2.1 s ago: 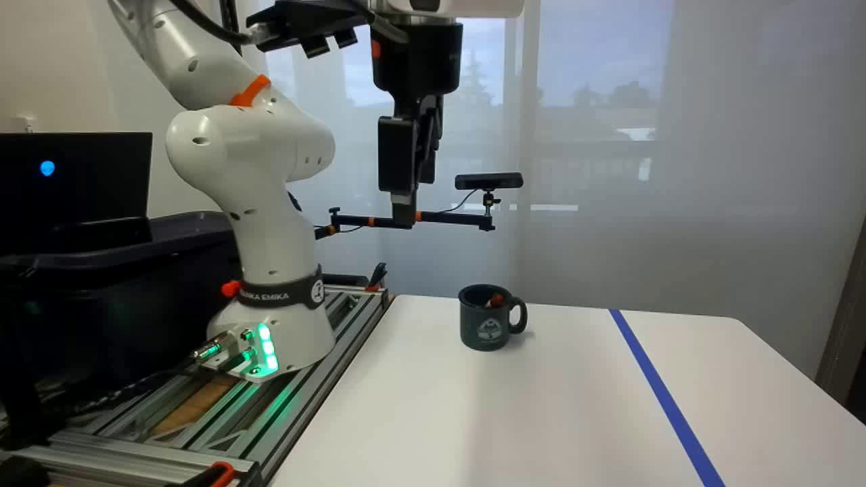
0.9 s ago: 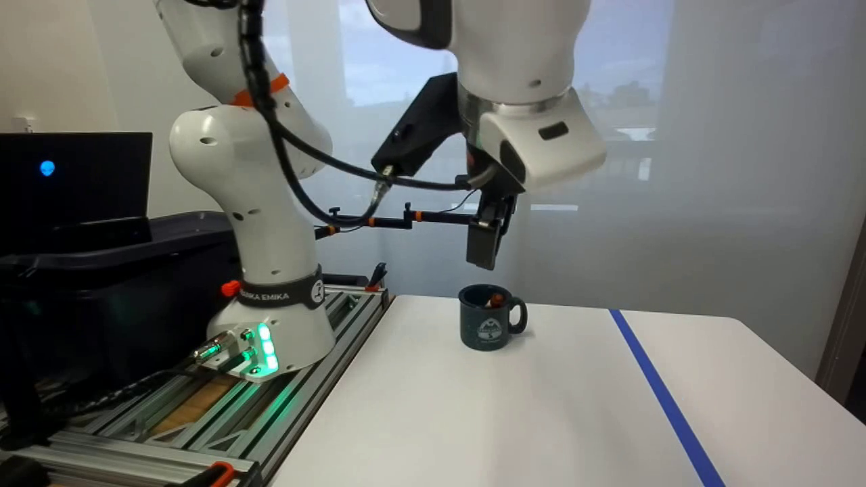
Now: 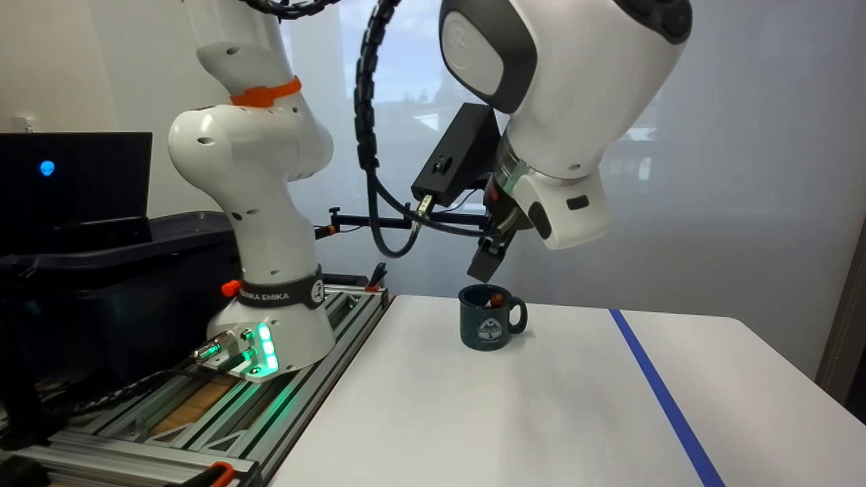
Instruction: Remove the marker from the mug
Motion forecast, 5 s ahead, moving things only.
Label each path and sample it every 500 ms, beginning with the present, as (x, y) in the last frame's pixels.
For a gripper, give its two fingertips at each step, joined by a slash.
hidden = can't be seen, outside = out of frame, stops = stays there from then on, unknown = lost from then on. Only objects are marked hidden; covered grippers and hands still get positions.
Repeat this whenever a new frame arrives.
gripper: (474, 274)/(495, 227) (493, 281)/(519, 242) (493, 283)/(520, 244) (491, 276)/(523, 240) (493, 260)/(534, 233) (479, 265)/(524, 248) (470, 275)/(515, 263) (474, 285)/(518, 274) (478, 290)/(519, 281) (484, 291)/(506, 287) (485, 294)/(501, 290)

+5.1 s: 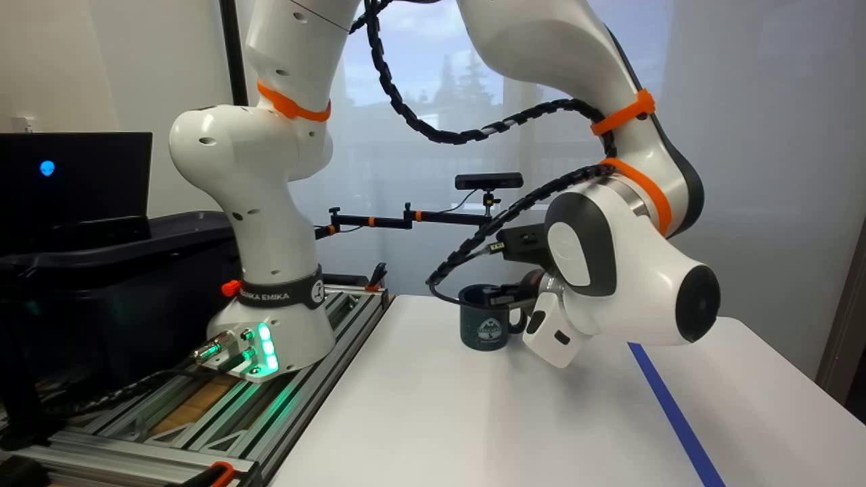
red-capped marker: (487, 314) (490, 313) (497, 303) (509, 280) (514, 266) hidden hidden hidden (520, 373) (558, 376) (597, 373)
gripper: (483, 295)/(501, 291) (487, 297)/(497, 295) (498, 289)/(505, 287) (509, 265)/(517, 262) (509, 252)/(518, 248) (508, 297)/(519, 294) (514, 331)/(523, 327) (512, 347)/(522, 344) (517, 373)/(530, 370) (538, 393)/(568, 372) (568, 351)/(586, 328)

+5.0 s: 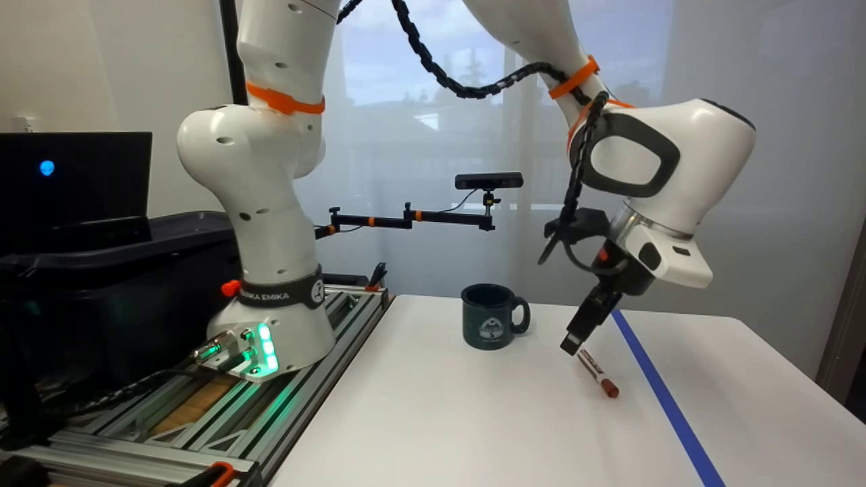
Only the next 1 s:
red-capped marker: (597, 373) (632, 369) (660, 365)
gripper: (568, 351)/(586, 328) (583, 333)/(588, 319) (579, 331)/(584, 318)

